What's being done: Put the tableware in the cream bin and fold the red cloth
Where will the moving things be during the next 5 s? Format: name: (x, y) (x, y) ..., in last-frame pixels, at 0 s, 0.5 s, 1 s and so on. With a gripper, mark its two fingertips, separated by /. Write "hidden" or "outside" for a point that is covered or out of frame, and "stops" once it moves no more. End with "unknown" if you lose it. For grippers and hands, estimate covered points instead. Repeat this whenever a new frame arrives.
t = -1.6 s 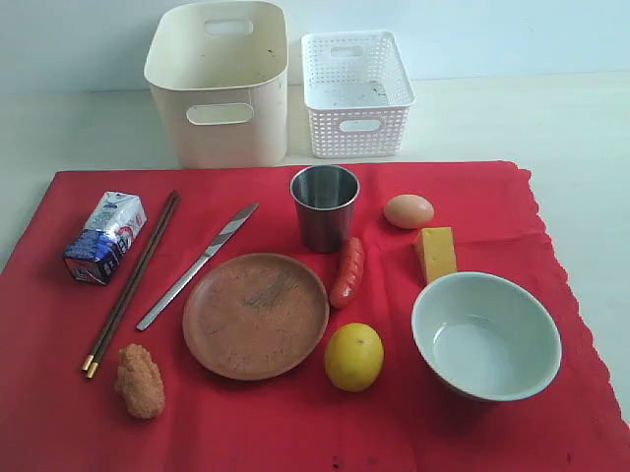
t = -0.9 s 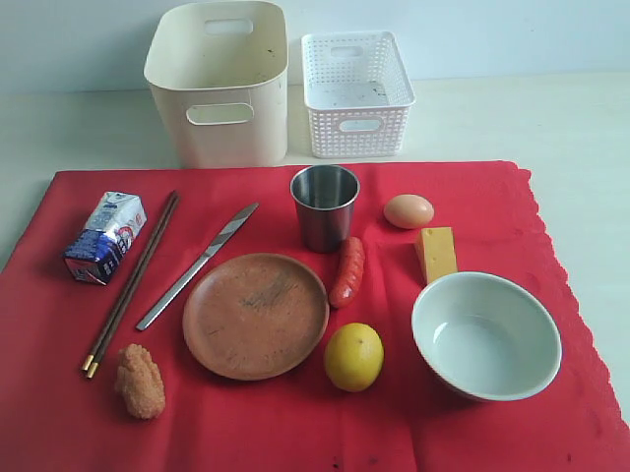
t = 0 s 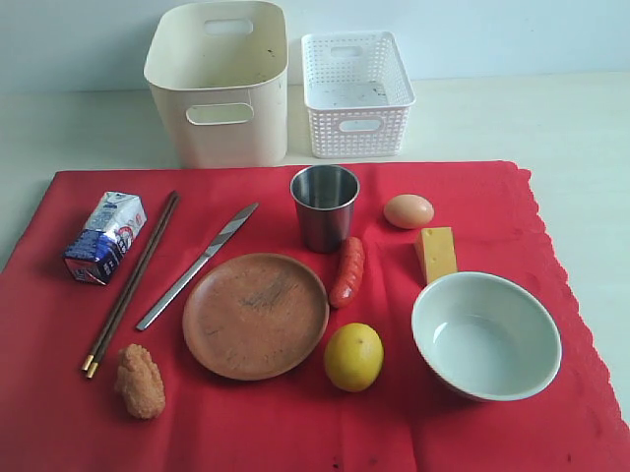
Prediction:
robot's left gripper: outside outside outside (19, 134)/(20, 133) outside outside outside stops
robot's right gripper: outside outside outside outside outside (591, 115)/(598, 116) (424, 186)/(479, 170) (402, 204)/(450, 185) (376, 225)/(418, 204) (381, 221)/(415, 203) (381, 194)/(415, 175)

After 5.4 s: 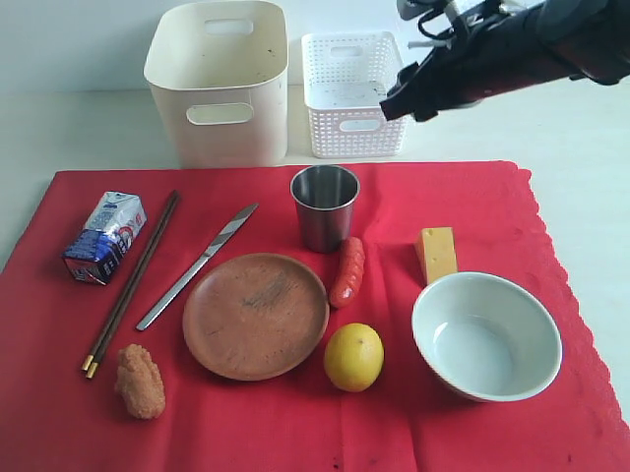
brown egg: hidden hidden hidden hidden (357, 115) (336, 96) (323, 89) (328, 83) (338, 84) (347, 86) (356, 88)
robot's right gripper: (389, 105)/(430, 85) (375, 64)/(415, 48) (370, 77)/(409, 62) (353, 79)/(391, 62) (344, 84)/(395, 61) (334, 50)/(388, 26) outside (232, 69)/(233, 68) (100, 334)/(133, 256) (104, 427)/(128, 332) (123, 432)/(145, 343)

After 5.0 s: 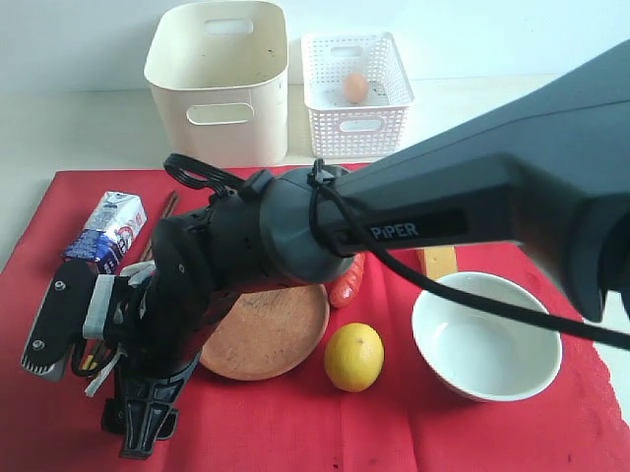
brown egg: (356, 88) (361, 87) (375, 84) (375, 84) hidden (375, 84) hidden hidden (375, 84) hidden hidden
robot's right gripper: (123, 432)/(145, 343) (123, 431)/(144, 342) (125, 422)/(143, 350) (114, 413)/(138, 340) (107, 360)/(133, 284) (169, 229)/(202, 166) (278, 143)/(318, 99) (370, 91)/(418, 61) (382, 73)/(430, 52) (369, 85)/(415, 72) (369, 92)/(415, 82)

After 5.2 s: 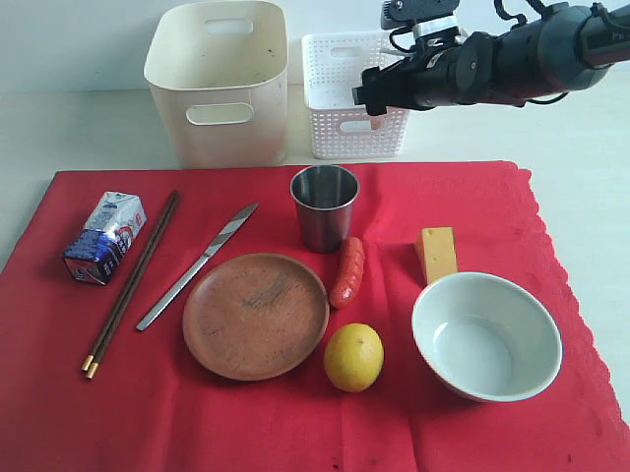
orange fried chicken piece: (378, 116) (341, 97) (333, 99) stops
yellow cheese wedge: (436, 256) (436, 256) (436, 256) (436, 256) (436, 256) (436, 256) (436, 256) (436, 256) (434, 256) (433, 227) (433, 163)
robot's right gripper: (363, 93)/(420, 81) (362, 95)/(421, 82) (383, 29)/(413, 23) (432, 8)/(433, 8) (471, 21)/(472, 21) (420, 119)/(420, 119) (383, 189)/(384, 188) (411, 231)/(466, 211) (413, 256)/(449, 243) (403, 249)/(434, 236) (420, 178)/(453, 167)

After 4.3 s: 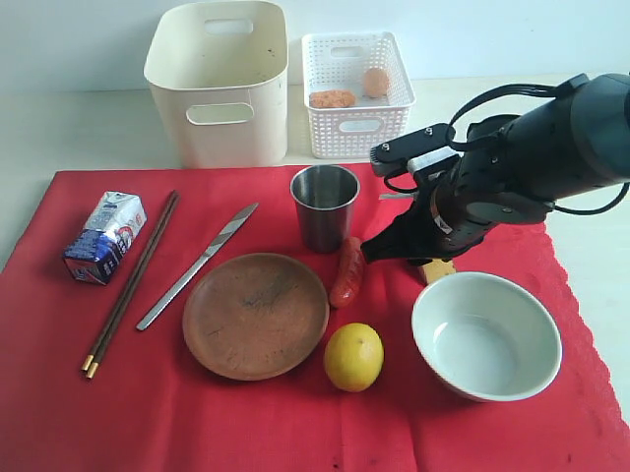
yellow cheese wedge: (433, 257) (433, 193) (433, 129) (415, 97) (387, 91) (374, 91) (369, 106) stops
robot's right gripper: (402, 251)/(434, 239) (403, 224)/(435, 210) (420, 120)/(454, 111) (386, 71)/(418, 62) (358, 69)/(387, 58) (352, 73)/(380, 63) (341, 79)/(391, 63) (372, 45)/(409, 35) outside (439, 48)/(439, 48) (411, 149)/(411, 149)

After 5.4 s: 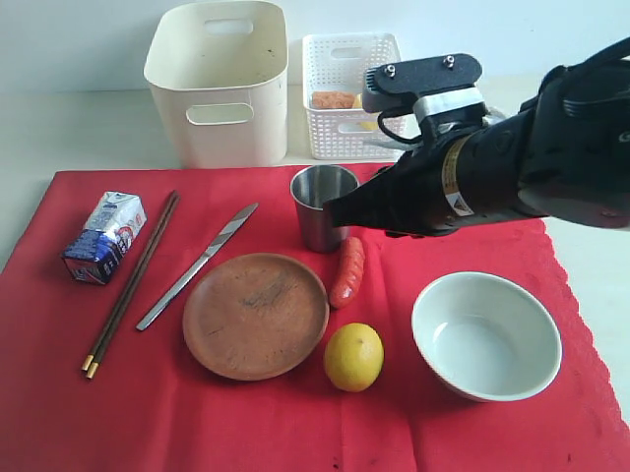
red sausage: (348, 272) (348, 272) (348, 272) (356, 276) (364, 249) (378, 190) (401, 123) (416, 79) (401, 76) (385, 73) hidden
robot's right gripper: (369, 206)/(392, 202) (332, 250)/(381, 238) (321, 279)/(367, 266) (331, 284)/(361, 274) (341, 260)/(372, 250) (351, 189)/(385, 177) (393, 116)/(428, 106) (378, 72)/(408, 66) (360, 72)/(383, 70) (365, 72)/(389, 71) (341, 77)/(385, 74)

